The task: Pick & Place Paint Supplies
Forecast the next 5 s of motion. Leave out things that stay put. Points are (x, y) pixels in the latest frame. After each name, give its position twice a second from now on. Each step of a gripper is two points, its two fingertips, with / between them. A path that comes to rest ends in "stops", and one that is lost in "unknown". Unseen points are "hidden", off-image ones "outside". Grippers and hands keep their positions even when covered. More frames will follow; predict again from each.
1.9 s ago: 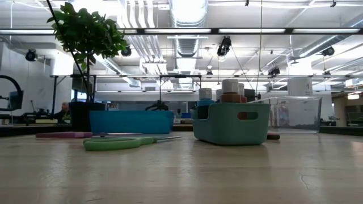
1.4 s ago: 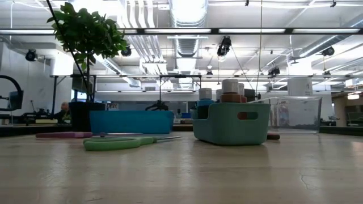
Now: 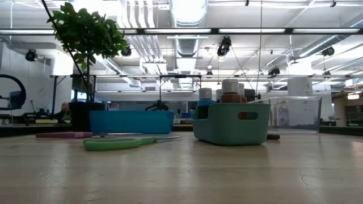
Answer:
thin paintbrush: hidden hidden (153, 67) (153, 93) (150, 94) hidden hidden hidden hidden hidden hidden
robot's right gripper: outside (169, 2)/(169, 2) (153, 56)/(153, 56) (150, 84)/(150, 84) (149, 92)/(149, 92) (146, 83)/(151, 85) (157, 51)/(164, 55) (200, 25)/(201, 25) (260, 48)/(260, 48) (279, 92)/(279, 92) (273, 114)/(273, 114)

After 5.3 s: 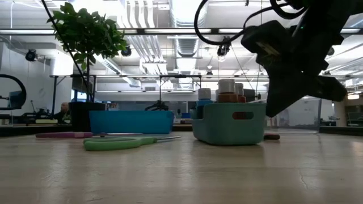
robot's right gripper: (267, 115)/(267, 115) (260, 112)/(260, 112) (288, 107)/(288, 107) (295, 87)/(295, 87) (281, 95)/(282, 96) (274, 105)/(286, 108) (269, 122)/(282, 124) (270, 133)/(282, 133) (272, 133)/(284, 133) (270, 132)/(283, 133) (268, 132)/(281, 132)

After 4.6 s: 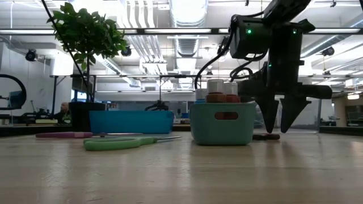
red and black scissors: (260, 137) (260, 137) (260, 137) (260, 137) (260, 137) (261, 136) (255, 133) (256, 119) (260, 102) (265, 84) (270, 72)
robot's right gripper: (269, 132)/(282, 132) (268, 132)/(281, 133) (266, 133)/(279, 133) (268, 138)/(280, 139) (268, 139)/(281, 140) (270, 139)/(273, 139) (263, 135)/(264, 135) (265, 122)/(266, 122) (257, 95)/(258, 95) (263, 71)/(264, 72) (281, 76)/(281, 76)

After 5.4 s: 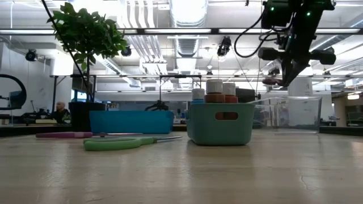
red and black scissors: (274, 82) (275, 92) (277, 93) (281, 98) (285, 102) (287, 108) (291, 119) (292, 123) (291, 126) (291, 128) (291, 129)
robot's left gripper: outside outside outside outside outside outside outside outside outside (6, 37)/(4, 32) (73, 66)/(79, 63)
robot's right gripper: (285, 84)/(285, 84) (286, 93)/(287, 93) (288, 95)/(289, 95) (294, 99)/(295, 98) (296, 99)/(296, 99) (296, 105)/(297, 105) (294, 102)/(299, 100) (286, 94)/(296, 91) (257, 49)/(266, 56) (252, 25)/(260, 37) (249, 13)/(256, 26)

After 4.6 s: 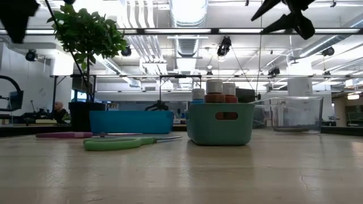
pink scissors: (84, 135) (84, 135) (84, 135) (84, 135) (84, 135) (82, 135) (81, 135) (82, 133) (102, 112) (136, 58) (164, 32)
robot's left gripper: (13, 42)/(14, 37) (70, 78)/(76, 76) (57, 122)/(63, 122) (75, 122)/(80, 122) (63, 130)/(68, 131) (67, 136)/(73, 137) (65, 142)/(68, 142) (70, 139)/(70, 139) (90, 118)/(91, 117) (142, 48)/(143, 47) (168, 30)/(169, 29)
robot's right gripper: (251, 22)/(259, 34) (249, 12)/(256, 26) (249, 12)/(256, 26) (248, 12)/(256, 25) (248, 13)/(255, 26) (248, 13)/(255, 26) (248, 13)/(255, 26) (248, 13)/(255, 26) (249, 10)/(256, 24) outside/(251, 8) outside/(237, 12)

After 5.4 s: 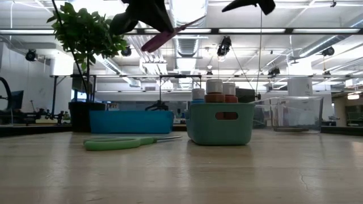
pink scissors: (169, 35) (171, 33) (171, 33) (171, 32) (173, 30) (178, 31) (204, 35) (230, 39) (254, 50) (271, 61) (286, 71)
robot's left gripper: (171, 34)/(171, 33) (172, 32)/(173, 32) (172, 32)/(173, 31) (172, 32)/(173, 31) (175, 29)/(176, 28) (174, 30)/(176, 28) (169, 29)/(176, 18) (132, 24)/(136, 10) (110, 18)/(113, 2) (68, 29)/(73, 7) (59, 42)/(69, 20)
robot's right gripper: outside/(221, 12) (192, 5)/(209, 24) (192, 10)/(208, 27) (195, 16)/(203, 24) (193, 17)/(196, 20) (194, 18)/(194, 18) (198, 21)/(198, 21) (232, 8)/(232, 9) (264, 28)/(264, 28) (279, 33)/(279, 33) (286, 48)/(286, 48)

